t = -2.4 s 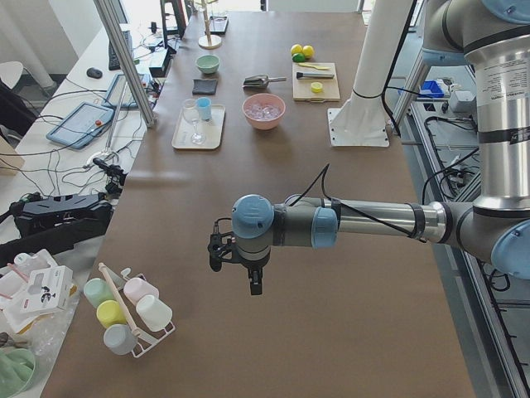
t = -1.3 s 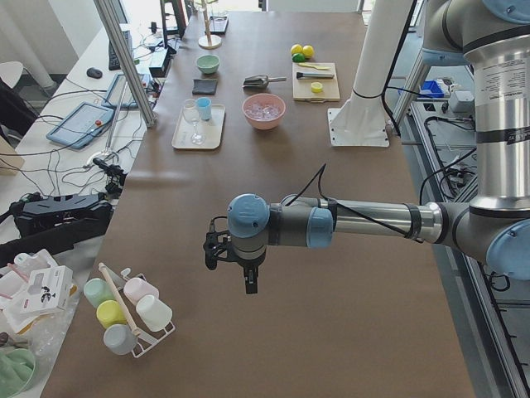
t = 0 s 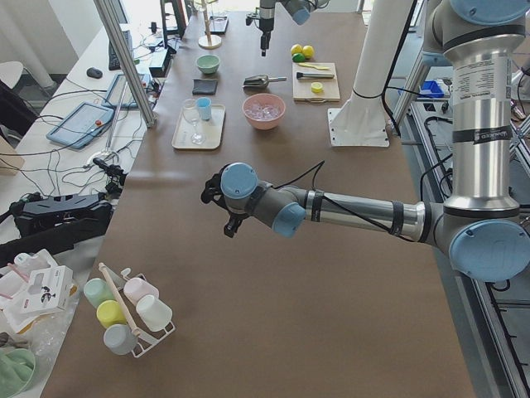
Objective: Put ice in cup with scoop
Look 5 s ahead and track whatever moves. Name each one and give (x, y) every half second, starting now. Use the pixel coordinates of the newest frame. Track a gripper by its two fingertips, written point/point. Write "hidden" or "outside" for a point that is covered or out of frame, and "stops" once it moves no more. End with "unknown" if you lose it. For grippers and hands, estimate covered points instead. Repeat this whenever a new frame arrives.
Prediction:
metal scoop: (261, 81) (261, 81) (261, 81) (261, 81) (261, 81) (261, 81) (261, 81) (261, 81) (256, 70) (251, 59) (253, 57)
robot's left gripper: (234, 232)/(247, 209) (239, 197)/(258, 181) (239, 173)/(260, 164) (241, 165)/(263, 157) (247, 159)/(268, 155) (247, 149)/(267, 149) (243, 143)/(263, 144) (247, 137)/(265, 137) (251, 135)/(270, 134) stops
robot's right gripper: (263, 56)/(266, 50) (268, 71)/(271, 63) (274, 80)/(276, 71) (276, 84)/(277, 76) (278, 86)/(279, 78) (279, 86)/(280, 79) (279, 85)/(279, 80) (279, 84)/(279, 82) (283, 74)/(283, 72) (274, 60)/(273, 57) (268, 50)/(266, 48)

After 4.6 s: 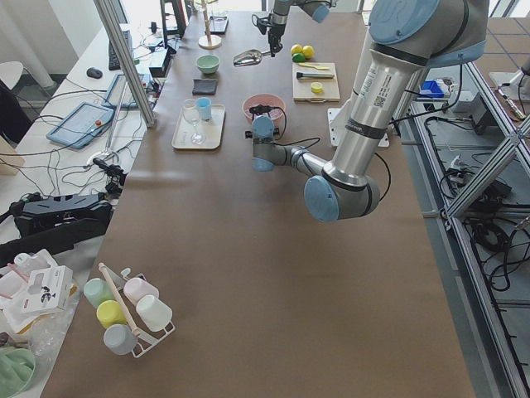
metal scoop: (251, 57) (253, 57) (259, 58) (264, 62) (265, 68) (266, 75) (267, 79) (268, 83) (268, 86) (269, 89) (270, 91)
robot's right gripper: (272, 58)/(271, 55) (269, 49)/(266, 47) (272, 49)/(269, 48) (274, 45)/(270, 44) (280, 48)/(276, 48) (277, 52)/(274, 51) (274, 56)/(270, 56) (275, 58)/(271, 58) (275, 61)/(271, 61) (277, 64)/(273, 63) (277, 66)/(273, 65)

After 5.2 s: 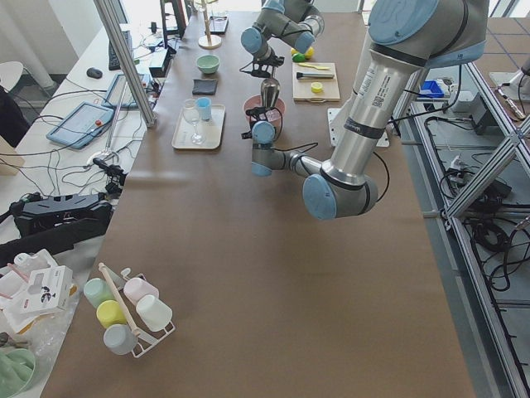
robot's right gripper: (277, 66)/(273, 65) (277, 67)/(273, 67) (275, 70)/(271, 70) (275, 72)/(272, 71) (276, 74)/(272, 73) (277, 74)/(273, 73) (276, 76)/(272, 75) (274, 79)/(270, 78) stops

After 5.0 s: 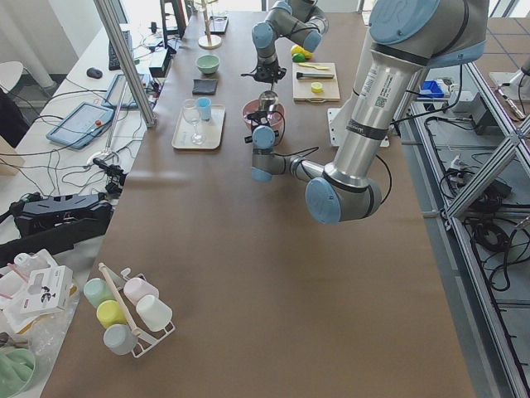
metal scoop: (268, 100) (267, 102) (266, 104) (266, 104) (267, 103) (268, 103) (267, 98) (265, 93) (260, 87) (247, 79) (233, 72)
robot's right gripper: (276, 82)/(272, 82) (275, 86)/(271, 85) (273, 88)/(269, 88) (274, 88)/(270, 87) (273, 90)/(269, 90) (273, 92)/(269, 92) (278, 92)/(274, 92) (277, 90)/(273, 90) (267, 80)/(263, 79) (254, 65)/(250, 64) (250, 55)/(247, 54)

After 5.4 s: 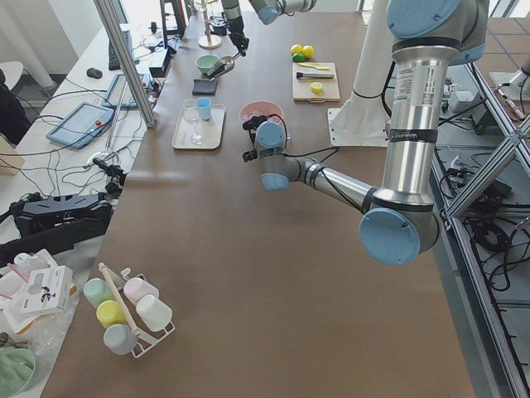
metal scoop: (224, 66) (219, 72) (216, 77) (218, 79) (221, 82) (227, 79) (239, 68) (251, 57) (254, 56) (254, 57) (256, 63)
robot's left gripper: (250, 159)/(270, 151) (242, 179)/(260, 166) (241, 194)/(257, 178) (242, 204)/(255, 185) (247, 226)/(252, 203) (251, 271)/(246, 244) (254, 289)/(247, 260) (252, 288)/(246, 258) (250, 287)/(244, 257) (252, 289)/(246, 259) (251, 292)/(249, 261)
robot's right gripper: (244, 57)/(241, 56) (233, 62)/(231, 60) (236, 64)/(234, 63) (238, 66)/(235, 65) (239, 66)/(237, 65) (240, 65)/(238, 64) (247, 61)/(245, 60) (272, 44)/(269, 42) (274, 44)/(273, 42) (273, 57)/(274, 55) (276, 70)/(277, 67)

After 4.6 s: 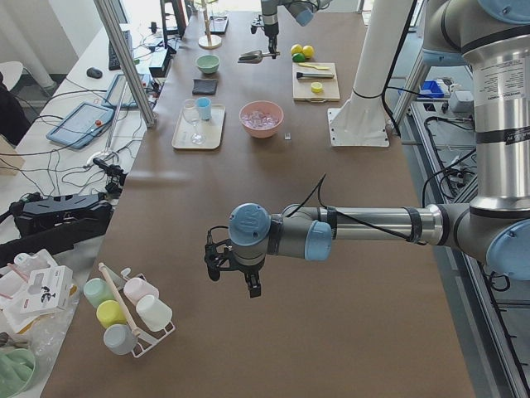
metal scoop: (254, 57) (256, 64) (258, 70) (258, 74) (258, 76) stops
robot's right gripper: (273, 59)/(274, 57) (277, 71)/(277, 68) (280, 75)/(279, 72) (278, 77)/(278, 74) (277, 78)/(277, 76) (277, 80)/(276, 73) (275, 78)/(274, 68) (271, 59)/(271, 50) (269, 36)/(270, 27) (270, 16)/(271, 7) (272, 11)/(273, 3)

